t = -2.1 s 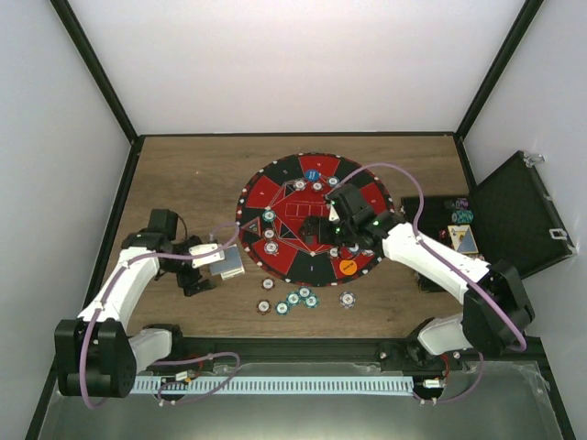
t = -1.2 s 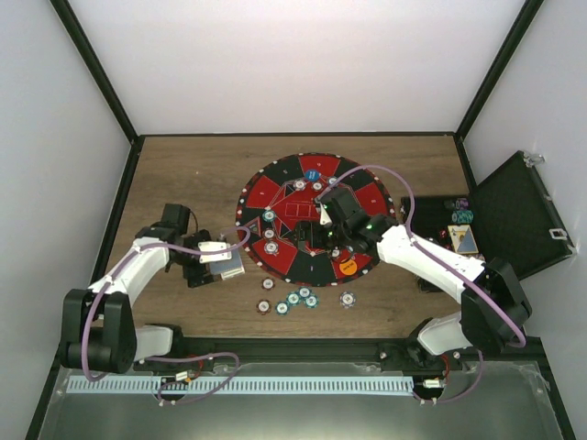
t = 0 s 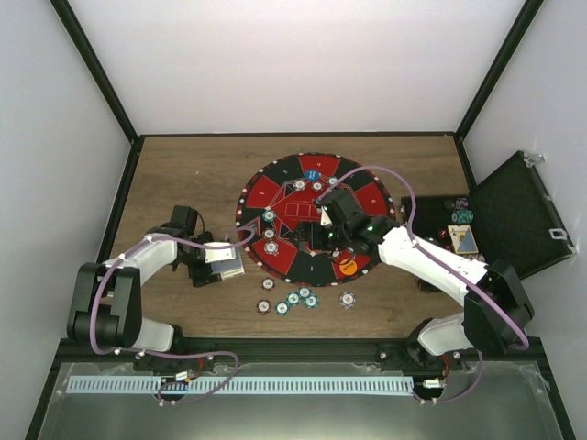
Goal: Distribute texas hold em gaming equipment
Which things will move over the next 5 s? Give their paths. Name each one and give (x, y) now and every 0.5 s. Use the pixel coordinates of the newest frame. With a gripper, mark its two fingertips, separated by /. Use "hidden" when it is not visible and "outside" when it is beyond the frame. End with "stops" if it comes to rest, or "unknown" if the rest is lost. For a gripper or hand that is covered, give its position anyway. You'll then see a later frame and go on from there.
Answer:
deck of blue-backed cards: (226, 260) (227, 259) (227, 259) (227, 258) (227, 257) (223, 258) (228, 259) (233, 261) (234, 263) (236, 267) (236, 268)
blue-backed playing card: (226, 260) (227, 259) (227, 259) (227, 258) (227, 257) (223, 258) (228, 259) (233, 260) (234, 262) (237, 266) (237, 267)
robot's left gripper: (215, 249)/(219, 280) (215, 249)/(219, 278) (215, 249)/(219, 277) (216, 251)/(219, 272) (215, 251)/(219, 271) (212, 252)/(215, 273) (224, 249)/(226, 272) (227, 251)/(228, 274) (227, 249)/(228, 277) (233, 249)/(234, 285) (236, 255)/(236, 285)
robot's right gripper: (290, 238)/(317, 239) (290, 239)/(318, 239) (292, 241)/(319, 242) (293, 243)/(318, 243) (294, 246)/(319, 247) (281, 243)/(302, 245) (248, 262)/(263, 265) (236, 262)/(248, 266) (232, 266)/(235, 267) (233, 270)/(235, 272) (231, 271)/(233, 272)

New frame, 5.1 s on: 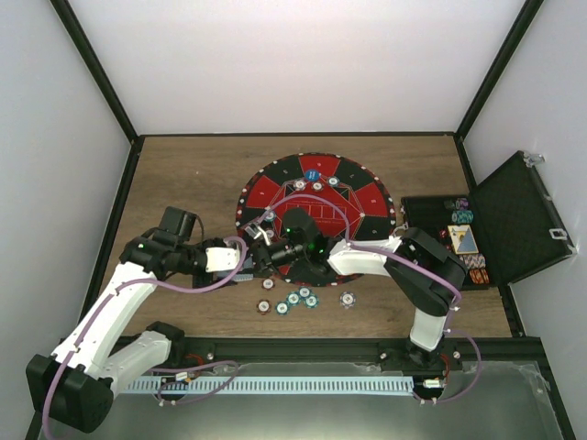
blue-backed playing card: (237, 268) (236, 268) (236, 267) (237, 265) (238, 262) (240, 262) (243, 261) (249, 260) (257, 257) (273, 235) (265, 220)
robot's right gripper: (231, 272)/(233, 273) (231, 271)/(236, 274) (233, 268)/(242, 272) (245, 260)/(252, 262) (235, 267)/(247, 271) (229, 268)/(241, 272) (240, 263)/(249, 267) (249, 261)/(256, 263) (259, 258)/(261, 259) (280, 238)/(281, 238) (259, 204)/(259, 204)

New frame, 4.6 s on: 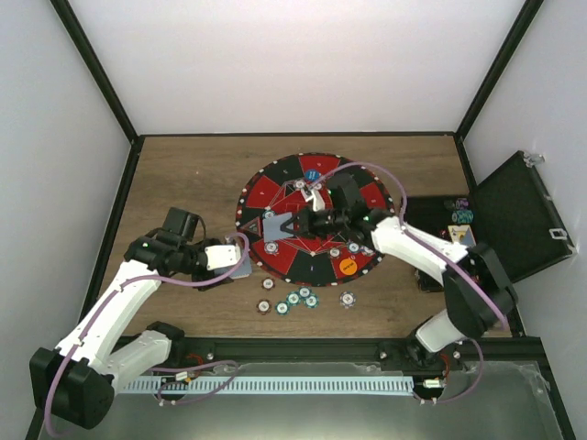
blue-backed playing card: (278, 226) (261, 217) (252, 213) stops
blue-backed playing card: (235, 263) (234, 260) (234, 258) (234, 257) (235, 257) (238, 256) (242, 255) (247, 253) (265, 237) (304, 181) (308, 161)
robot's right gripper: (282, 228)/(282, 228) (255, 207)/(255, 207) (252, 212)/(264, 215) (262, 201)/(281, 204) (247, 242)/(264, 245) (226, 258)/(241, 261) (227, 255)/(238, 258) (246, 248)/(252, 250) (262, 240)/(262, 240) (309, 174)/(309, 174) (309, 156)/(309, 156)

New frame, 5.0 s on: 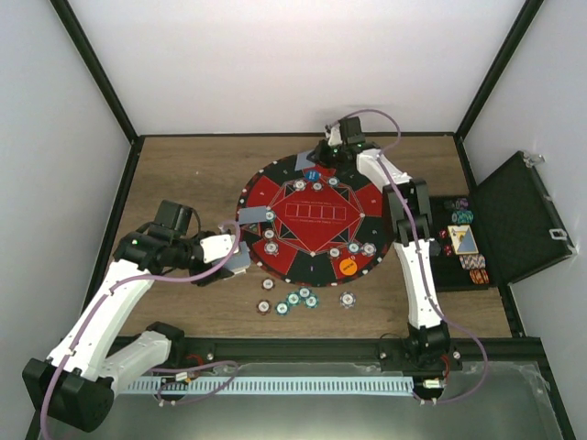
deck of blue-backed cards: (232, 258) (232, 258) (231, 261) (230, 264) (230, 267) stops
blue-backed playing card: (233, 257) (233, 258) (232, 260) (231, 263) (231, 266) (234, 267) (243, 265) (268, 255) (316, 237) (342, 256) (343, 268)
robot's left gripper: (227, 250)/(232, 273) (227, 251)/(232, 274) (226, 253)/(232, 276) (226, 258)/(231, 281) stops
robot's right gripper: (309, 157)/(310, 158) (318, 156)/(335, 162) (294, 193)/(315, 200) (250, 256)/(265, 258) (231, 270)/(245, 272) (223, 270)/(235, 274) (237, 262)/(245, 265) (250, 256)/(250, 257) (317, 232)/(317, 232) (341, 254)/(342, 254) (341, 259)/(351, 264)

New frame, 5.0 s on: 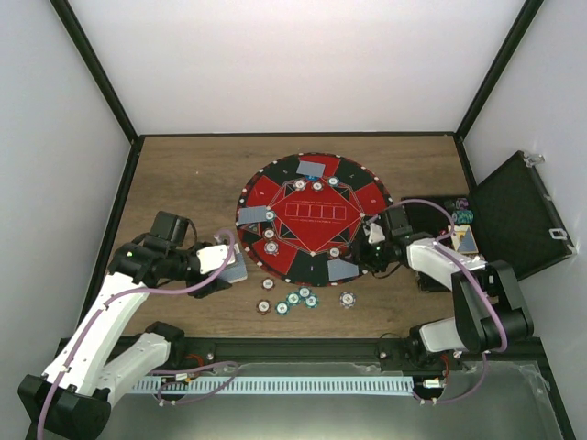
blue-backed playing card: (230, 269) (231, 269) (231, 268) (231, 268) (236, 266) (247, 259) (260, 249) (272, 217) (255, 209) stops
robot's right gripper: (342, 257)/(353, 262) (339, 228)/(358, 234) (254, 256)/(271, 259) (221, 264)/(236, 268) (230, 263)/(240, 267) (245, 256)/(250, 257) (266, 242)/(266, 242) (273, 210)/(273, 210) (254, 201)/(257, 203) (258, 193)/(276, 198) (257, 217)/(278, 221)

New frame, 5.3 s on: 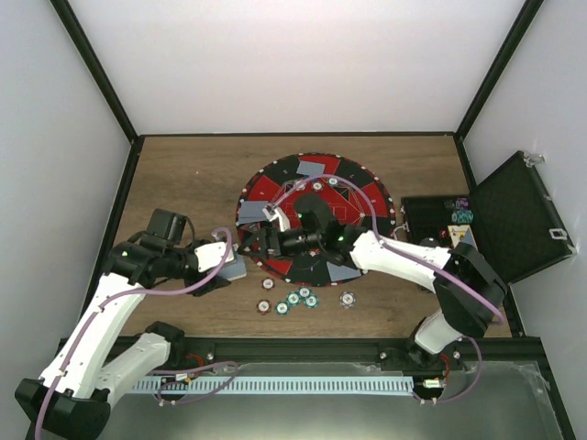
blue-backed playing card: (228, 265) (228, 265) (228, 265) (228, 265) (231, 264) (233, 263) (243, 262) (252, 259) (264, 239) (298, 180) (307, 169)
robot's right gripper: (238, 252)/(254, 254) (218, 268)/(232, 270) (229, 259)/(240, 262) (241, 252)/(250, 254) (219, 265)/(233, 266) (225, 262)/(235, 264) (238, 256)/(247, 258) (250, 254)/(254, 255) (275, 227)/(275, 227) (307, 172)/(308, 172) (311, 161)/(312, 162)

